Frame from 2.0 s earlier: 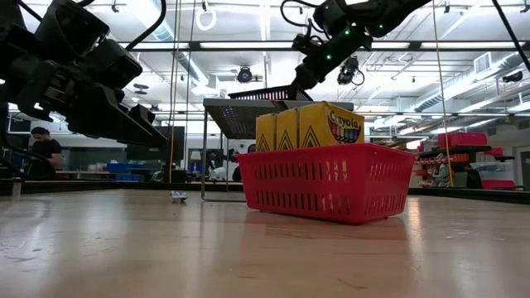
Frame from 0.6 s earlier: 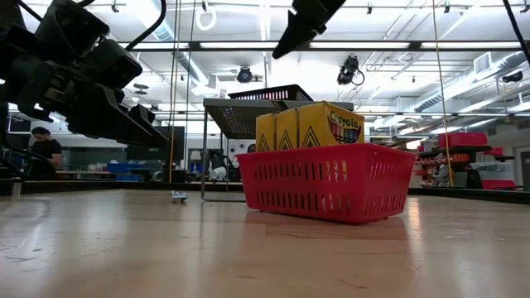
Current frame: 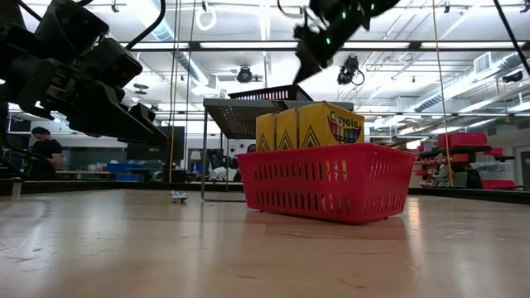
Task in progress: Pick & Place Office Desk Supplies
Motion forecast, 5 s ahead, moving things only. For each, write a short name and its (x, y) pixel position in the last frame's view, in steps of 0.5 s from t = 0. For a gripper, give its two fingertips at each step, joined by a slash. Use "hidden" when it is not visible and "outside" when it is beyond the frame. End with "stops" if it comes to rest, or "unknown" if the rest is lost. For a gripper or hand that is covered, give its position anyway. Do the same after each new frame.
robot's right gripper: (292, 80)/(292, 80) (294, 104)/(294, 104) (281, 107)/(281, 107) (281, 112)/(281, 112) (280, 113)/(280, 113) (276, 111)/(276, 111) (272, 109)/(272, 109) (258, 66)/(258, 66) (269, 102)/(269, 102) (271, 87)/(271, 87) (278, 95)/(278, 95)

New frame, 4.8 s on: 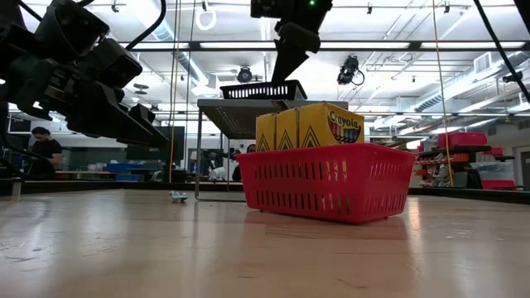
red plastic basket: (326, 182) (326, 182) (326, 182) (326, 182) (326, 182) (326, 182) (326, 182) (326, 182) (327, 179) (330, 170) (313, 68)
yellow Crayola crayon box: (281, 157) (281, 157) (281, 157) (281, 157) (281, 157) (281, 157) (281, 157) (281, 157) (278, 152) (270, 138) (260, 44)
yellow Crayola crayon box: (304, 156) (304, 156) (304, 156) (304, 156) (304, 156) (304, 156) (304, 156) (304, 156) (304, 151) (303, 140) (291, 43)
yellow Crayola crayon box: (331, 154) (331, 154) (331, 154) (331, 154) (331, 154) (331, 154) (331, 154) (331, 154) (334, 150) (339, 141) (325, 42)
robot's right gripper: (273, 85)/(273, 85) (285, 101)/(285, 101) (291, 99)/(291, 99) (297, 100)/(297, 100) (305, 102)/(305, 102) (331, 79)/(331, 79) (322, 20)/(322, 36) (329, 87)/(341, 115) (321, 195)/(332, 192) (352, 202)/(352, 202) (359, 82)/(359, 82)

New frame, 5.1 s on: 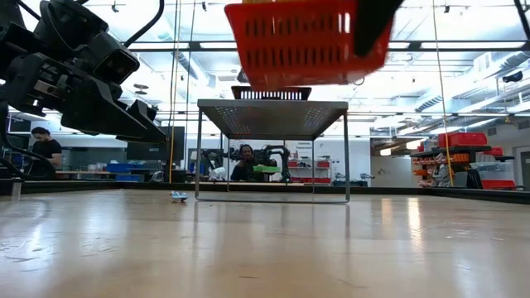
red plastic basket: (309, 43) (281, 48) (265, 57) (266, 73) (267, 78) stops
yellow Crayola crayon box: (258, 21) (242, 26) (232, 39) (234, 57) (236, 63) stops
yellow Crayola crayon box: (288, 19) (265, 26) (252, 39) (253, 58) (255, 63) stops
yellow Crayola crayon box: (321, 17) (292, 26) (273, 39) (272, 58) (273, 63) stops
robot's left gripper: (164, 139)/(144, 134) (163, 139)/(144, 134) (163, 139)/(143, 134) (163, 139)/(143, 133) (162, 139)/(143, 133) (162, 139)/(142, 133) (162, 139)/(142, 133) (163, 136)/(143, 130) (158, 94)/(129, 84) (152, 77)/(120, 63) (137, 62)/(101, 48)
robot's right gripper: (354, 60)/(354, 60) (309, 47)/(309, 47) (295, 60)/(295, 60) (296, 82)/(296, 82) (294, 89)/(294, 89) (294, 91)/(294, 91) (284, 64)/(285, 65) (275, 2)/(277, 7) outside outside outside

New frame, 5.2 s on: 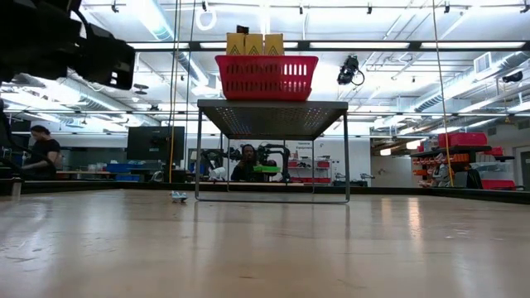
robot's left gripper: (127, 50)/(84, 33) (163, 43)/(140, 28) (184, 59)/(170, 46) (184, 61)/(170, 48) (185, 61)/(173, 49) (185, 61)/(173, 49) (190, 69)/(181, 58) (197, 71)/(189, 63) (202, 70)/(195, 62) (168, 76)/(158, 68) (154, 81)/(145, 75)
robot's right gripper: outside outside/(487, 11) outside/(517, 10) outside (449, 25)/(444, 28) (427, 55)/(425, 56) (431, 61)/(428, 63) stops

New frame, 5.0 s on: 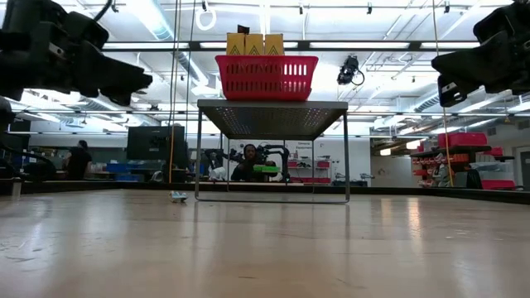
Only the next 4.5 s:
robot's left gripper: (154, 81)/(145, 75) (145, 74)/(137, 67) (139, 62)/(128, 54) (138, 66)/(126, 58) (128, 45)/(112, 36) stops

